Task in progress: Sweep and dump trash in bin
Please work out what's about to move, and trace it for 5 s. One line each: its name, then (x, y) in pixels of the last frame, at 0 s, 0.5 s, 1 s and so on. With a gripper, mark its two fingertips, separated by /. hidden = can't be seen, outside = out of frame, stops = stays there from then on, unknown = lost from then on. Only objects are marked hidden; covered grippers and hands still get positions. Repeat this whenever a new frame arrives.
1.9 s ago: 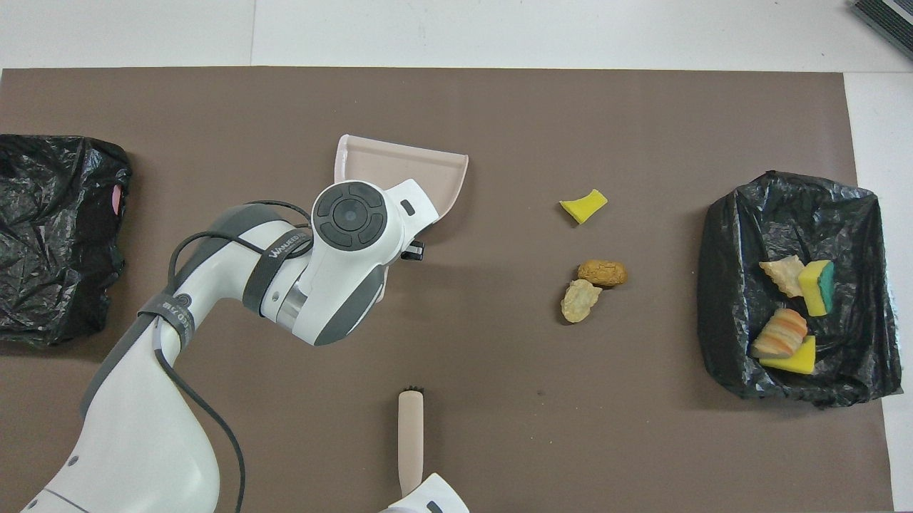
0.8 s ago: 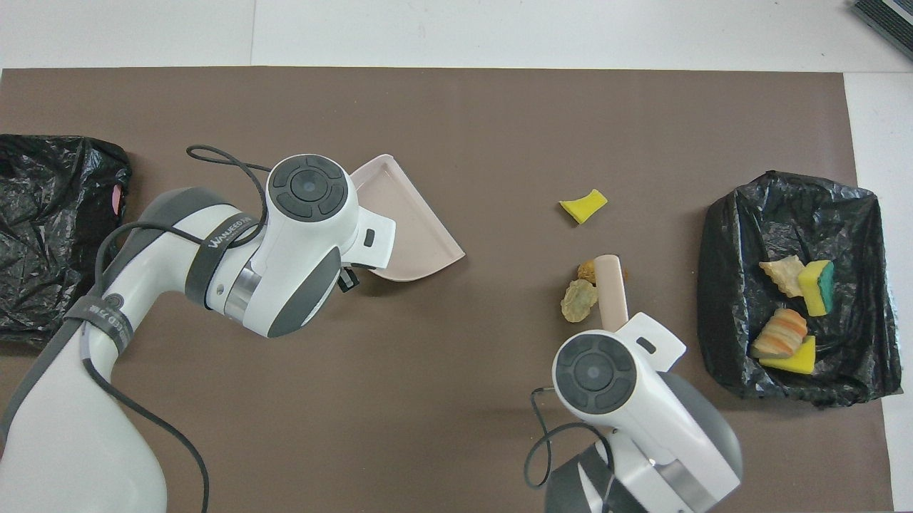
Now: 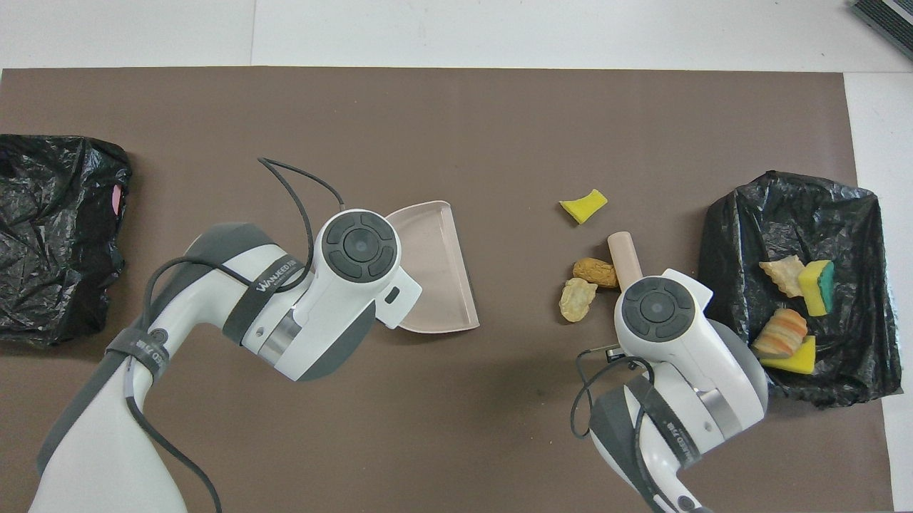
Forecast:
pale pink dustpan: (411, 274) (414, 303) (419, 308) (419, 305) stops
beige hand brush: (639, 316) (600, 330) (533, 339) (471, 346) (505, 313) (609, 250) (672, 207) (646, 227) (572, 260) (497, 290) (457, 304)
yellow and green sponge piece: (583, 207) (583, 207) (583, 207) (583, 207) (583, 207) (583, 207) (583, 207) (574, 211) (519, 227) (474, 235) (451, 243)
golden brown nugget: (595, 272) (556, 277) (495, 281) (412, 274) stops
pale pastry piece: (578, 299) (555, 312) (499, 323) hidden hidden hidden hidden hidden hidden hidden hidden
robot's left gripper: (347, 290)/(345, 272) (351, 315)/(350, 297) (358, 328)/(356, 310) stops
robot's right gripper: (656, 351)/(641, 354) (614, 367)/(599, 370) (547, 380)/(533, 382) (473, 394)/(460, 394) (502, 367)/(488, 367) (621, 300)/(606, 303) (722, 228)/(707, 235) (669, 253)/(656, 261) (593, 291)/(581, 296) (505, 329)/(492, 333) (471, 347)/(457, 350)

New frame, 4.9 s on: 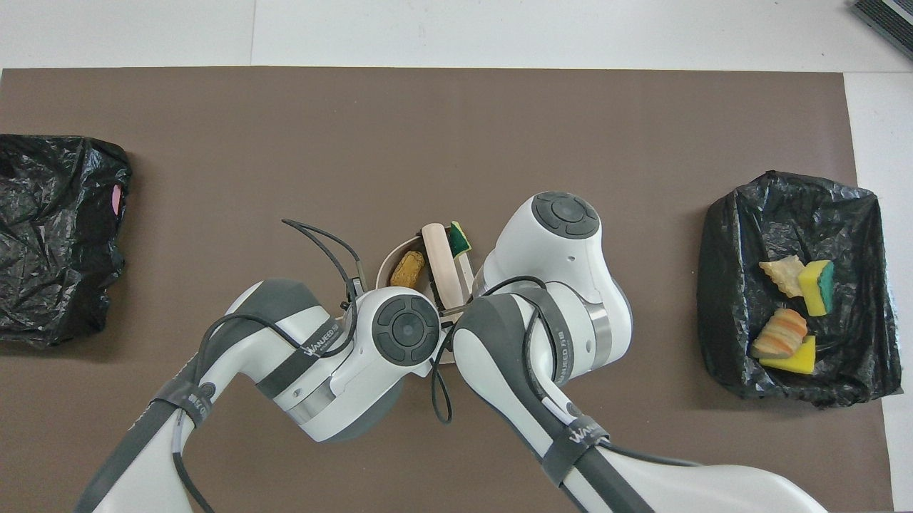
pale pink dustpan: (415, 304) (407, 298) (392, 287) (344, 271) (227, 256) (116, 244) (25, 229) (11, 229) (1, 215) (0, 192) hidden
beige hand brush: (455, 305) (470, 299) (508, 299) (502, 331) (472, 394) (469, 432) (468, 435) (475, 435) stops
yellow and green sponge piece: (454, 239) (441, 257) (424, 244) (381, 227) (273, 211) (169, 199) (78, 184) (33, 186) (5, 194) (19, 209) (33, 209)
golden brown nugget: (408, 271) (402, 266) (381, 254) (333, 236) (219, 220) (109, 209) (20, 192) hidden hidden hidden (55, 214)
pale pastry piece: hidden hidden (378, 292) (336, 283) (220, 271) (111, 264) (19, 252) hidden hidden hidden (41, 252)
robot's left gripper: (360, 328)/(355, 311) (357, 326)/(352, 308) (338, 314)/(334, 296) (281, 286)/(278, 267) (127, 276)/(123, 255) (20, 272)/(16, 249) outside outside outside outside outside
robot's right gripper: (472, 346)/(458, 350) (483, 345)/(468, 347) (529, 339)/(513, 341) (515, 374)/(499, 372) (468, 451)/(452, 449) (477, 480)/(461, 480) (475, 485)/(459, 485) (485, 484)/(452, 483) (496, 455)/(441, 456) (541, 351)/(484, 351) (633, 294)/(578, 289)

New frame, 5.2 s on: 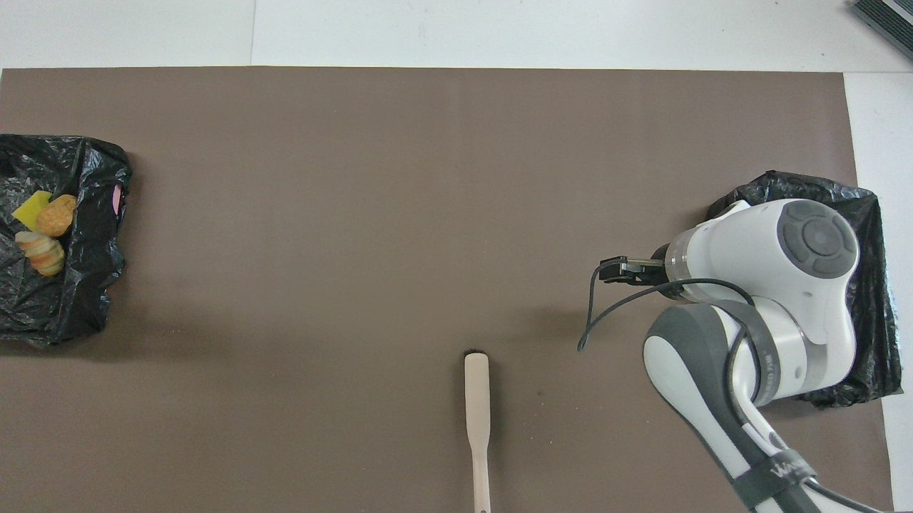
pale pink dustpan: hidden (68, 201) (204, 191) (310, 195) (373, 194) (418, 206) (433, 214) stops
robot's left gripper: outside outside (128, 249)/(113, 231) (269, 267)/(251, 256) (360, 264)/(340, 260) (418, 266)/(400, 263) (434, 272)/(416, 269) (439, 271)/(405, 266) (396, 249)/(338, 246) (293, 241)/(229, 239) (179, 238)/(106, 233)
robot's right gripper: (662, 282)/(608, 275) (733, 254)/(676, 249) (831, 243)/(758, 237) (890, 262)/(809, 255) (898, 259)/(815, 258) stops

